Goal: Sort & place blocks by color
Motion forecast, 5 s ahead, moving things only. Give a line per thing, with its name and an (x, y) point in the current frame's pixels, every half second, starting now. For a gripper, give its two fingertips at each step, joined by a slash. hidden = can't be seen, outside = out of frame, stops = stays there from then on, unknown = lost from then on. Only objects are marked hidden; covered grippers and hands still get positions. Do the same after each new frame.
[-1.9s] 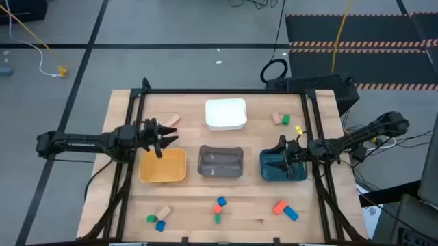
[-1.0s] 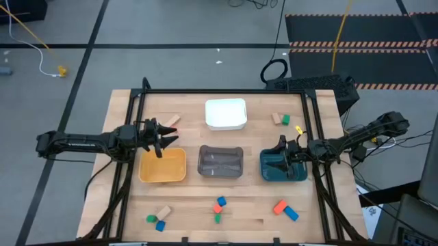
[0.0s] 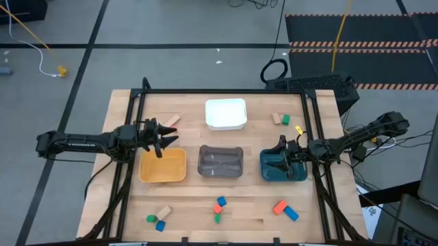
robot's right gripper: (266, 164)/(264, 154) (266, 164)/(264, 154) (266, 164)/(264, 154) (266, 164)/(264, 154) (266, 164)/(264, 154) (266, 164)/(264, 154) (266, 161)/(265, 151) (267, 161)/(265, 150) (271, 157)/(269, 146) (271, 156)/(269, 145) (269, 153)/(268, 142)

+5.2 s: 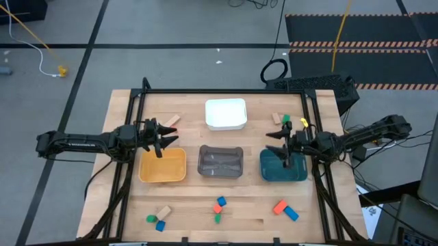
plain wooden block: (276, 118) hidden hidden hidden hidden (274, 116) (262, 114) (249, 111) (241, 110) (239, 112) (236, 115)
robot's right gripper: (266, 145)/(266, 135) (263, 118)/(268, 109) (272, 109)/(279, 104) (272, 115)/(279, 112) (272, 117)/(279, 113) (271, 118)/(277, 114) (271, 114)/(274, 112) (247, 103)/(249, 100) (236, 112)/(238, 109) (234, 115)/(236, 110) (234, 116)/(236, 112)

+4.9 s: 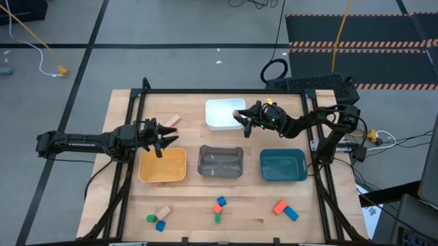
plain wooden block: (237, 114) (233, 118) (220, 115) stops
robot's left gripper: (178, 130)/(179, 137) (178, 130)/(179, 137) (177, 129)/(179, 136) (175, 122)/(176, 129) (172, 120)/(171, 127) (177, 128)/(174, 134) (180, 124)/(179, 131) (181, 127)/(178, 134) (181, 135)/(179, 143) stops
robot's right gripper: (234, 116)/(236, 112) (233, 117)/(236, 111) (232, 118)/(235, 111) (240, 119)/(243, 112) (254, 123)/(257, 115) (263, 122)/(267, 115) (265, 116)/(269, 110) (280, 120)/(287, 117) (283, 120)/(291, 118) (282, 125)/(290, 123) (281, 121)/(288, 120)

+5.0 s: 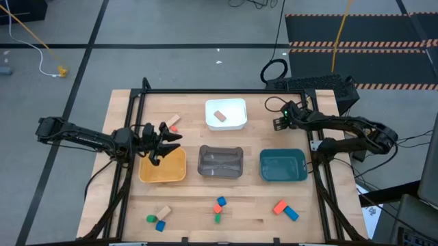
robot's right gripper: (281, 121)/(288, 120) (277, 119)/(283, 117) (274, 113)/(280, 114) (275, 100)/(281, 98) (278, 103)/(284, 104) (271, 108)/(278, 107) (270, 116)/(276, 113) (273, 108)/(279, 107) (272, 119)/(278, 119) (276, 119)/(282, 120) (276, 118)/(282, 121)

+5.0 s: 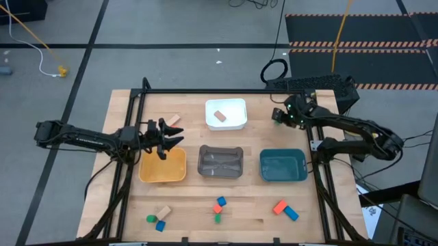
robot's right gripper: (276, 118)/(282, 121) (272, 115)/(278, 117) (270, 110)/(276, 111) (270, 102)/(277, 103) (269, 99)/(275, 100) (274, 110)/(281, 109) (278, 119)/(286, 121) (273, 115)/(280, 118) (270, 115)/(276, 111) (273, 117)/(274, 110) (277, 121)/(275, 114)

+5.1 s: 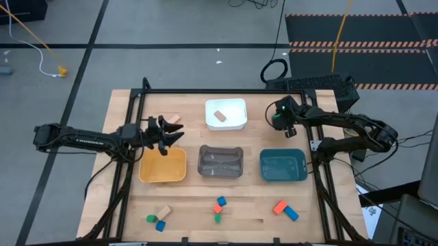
robot's right gripper: (278, 122)/(275, 114) (278, 119)/(275, 112) (280, 117)/(277, 110) (274, 111)/(272, 104) (281, 119)/(277, 113) (276, 119)/(273, 114) (274, 123)/(271, 118) (274, 110)/(274, 104) (273, 109)/(280, 105) (270, 108)/(277, 107) (270, 114)/(277, 112)

